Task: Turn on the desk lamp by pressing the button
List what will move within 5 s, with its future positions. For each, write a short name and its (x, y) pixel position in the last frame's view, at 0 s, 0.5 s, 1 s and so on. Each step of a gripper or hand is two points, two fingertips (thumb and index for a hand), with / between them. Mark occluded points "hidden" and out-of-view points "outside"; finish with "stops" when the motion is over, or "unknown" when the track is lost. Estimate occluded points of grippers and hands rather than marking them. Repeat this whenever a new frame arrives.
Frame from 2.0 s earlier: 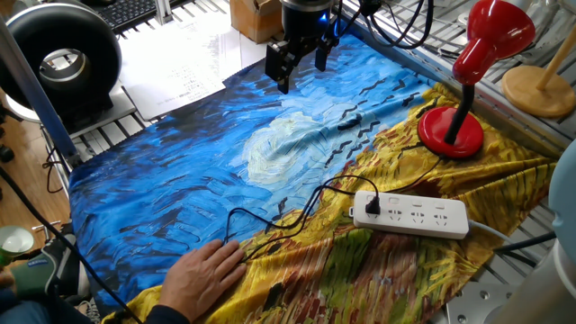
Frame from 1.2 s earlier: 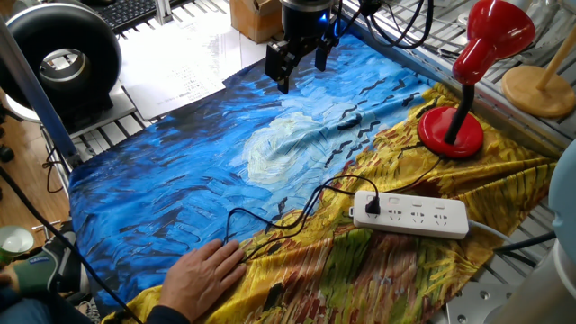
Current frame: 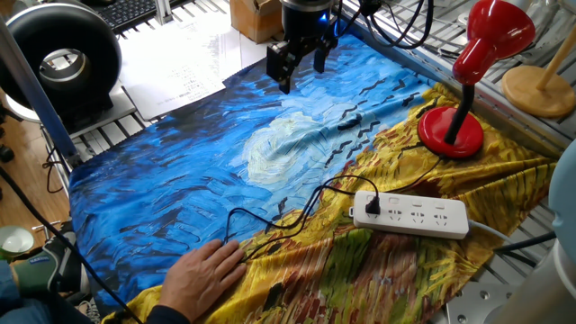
white sheet of paper with writing: (168, 71) (168, 71) (168, 71) (168, 71) (168, 71) (168, 71) (168, 70) (171, 69) (175, 67) (203, 115) (200, 121)
human hand on the right: (191, 253)/(221, 241) (191, 253)/(221, 241) (191, 253)/(222, 240) (192, 252)/(223, 239) (170, 207)/(197, 198) (142, 121)/(166, 117) (148, 97)/(170, 94) (156, 95)/(176, 94) (166, 95)/(183, 96) (232, 147)/(249, 147) (245, 146)/(256, 140)
gripper: (298, 86)/(304, 83) (300, 85)/(301, 85) (310, 78)/(310, 78) (320, 67)/(321, 66) (319, 60)/(319, 59) (315, 62)/(315, 62) (322, 59)/(322, 58) (325, 51)/(326, 51) (354, 46)/(355, 46) (369, 47)/(369, 47) (393, 34)/(393, 33)

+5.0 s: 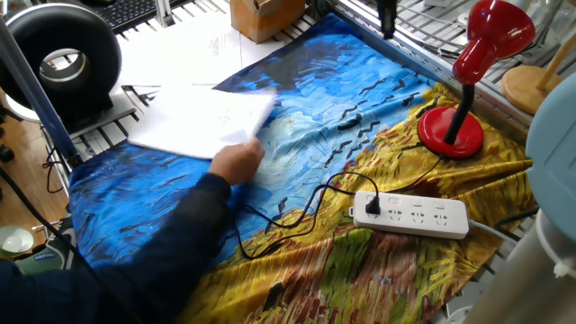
red desk lamp: (473, 77) (473, 77) (473, 77) (473, 77) (475, 78) (477, 78) (473, 79) (459, 82) (443, 88) (431, 86) (423, 86)
white sheet of paper with writing: (200, 121) (195, 116) (213, 95) (193, 94) (187, 95) stops
black lamp cord: (311, 208) (311, 208) (311, 208) (311, 208) (312, 208) (320, 205) (299, 196) (288, 191) (272, 182) (269, 192) (279, 197)
human hand on the right: (245, 146)/(256, 140) (245, 143)/(251, 134) (243, 136)/(258, 132) (258, 156)/(279, 154) (249, 186)/(265, 186) (249, 204)/(257, 199) (204, 197)/(210, 190) (179, 203)/(187, 196) (152, 169)/(160, 161) (148, 190)/(155, 182) (181, 199)/(196, 194)
gripper: (389, 37)/(389, 37) (399, 22)/(399, 21) (398, 30)/(398, 29) (403, 43)/(403, 43) (415, 53)/(415, 52) (431, 55)/(431, 54) (433, 56)/(432, 55) (425, 57)/(425, 56) (436, 45)/(436, 45) (457, 26)/(457, 26) (464, 27)/(464, 26)

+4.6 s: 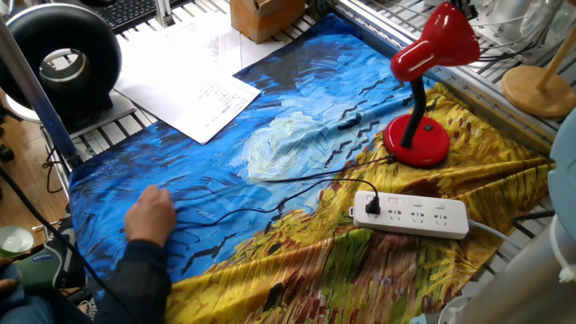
red desk lamp: (428, 86) (422, 86) (415, 87) (407, 88) (385, 91) (364, 95) (337, 101) (312, 107) (298, 111) (282, 115) (272, 118)
black lamp cord: (268, 193) (281, 198) (294, 202) (283, 206) (271, 212) (257, 219) (244, 225) (233, 231) (225, 234) (217, 237) (211, 240)
human hand on the right: (147, 194)/(154, 186) (190, 200)/(206, 196) (233, 206)/(258, 206) (220, 200)/(231, 196) (198, 211)/(206, 205) (177, 220)/(187, 213) (151, 233)/(159, 227) (125, 246)/(134, 240) (112, 251)/(121, 245) (97, 259)/(106, 253) (86, 268)/(95, 261)
human hand on the left: (16, 283)/(12, 261) (16, 283)/(12, 261) (16, 283)/(12, 261) (16, 283)/(12, 261) (15, 283)/(12, 261) (15, 283)/(12, 261) (14, 283)/(11, 261) (14, 283)/(11, 261) (15, 283)/(11, 261) (15, 280)/(13, 261) (73, 284)/(72, 294)
gripper: (459, 25)/(458, 25) (465, 27)/(465, 27) (444, 41)/(444, 41) (430, 51)/(430, 50) (423, 62)/(422, 61) (413, 74)/(413, 73) (402, 88)/(402, 88) (403, 94)/(403, 93) (400, 106)/(400, 105) (384, 119)/(385, 118) (375, 118)/(375, 117)

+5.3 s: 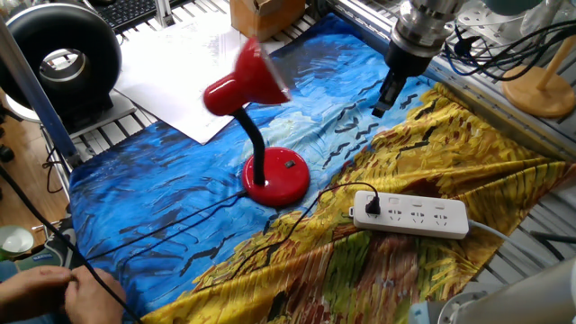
red desk lamp: (259, 122) (243, 128) (230, 133) (222, 136) stops
human hand on the right: (77, 273)/(86, 266) (123, 238)/(134, 230) (134, 236)/(148, 227) stops
human hand on the left: (71, 274)/(74, 283) (52, 292)/(60, 286) outside outside outside outside outside outside outside outside outside
gripper: (375, 114)/(375, 114) (363, 115)/(363, 115) (355, 112)/(355, 112) (335, 112)/(335, 111) (303, 120)/(303, 120) (284, 129)/(285, 129) (275, 144)/(275, 144) (286, 147)/(287, 147) (288, 153)/(289, 153) (275, 159)/(275, 158) (262, 164)/(262, 164)

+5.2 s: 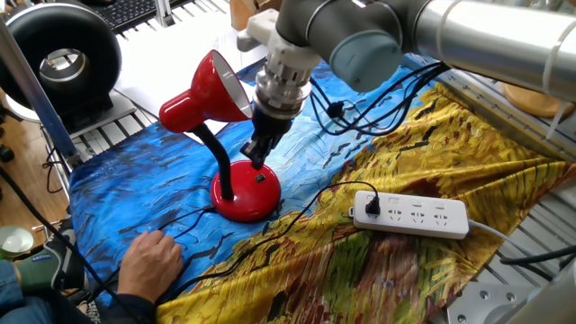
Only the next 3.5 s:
gripper: (256, 166)/(257, 166) (253, 170)/(253, 170) (255, 172)/(255, 172) (256, 173)/(257, 173) (258, 174)/(258, 174) (260, 175)/(261, 174) (273, 164)/(274, 164) (308, 135)/(308, 135)

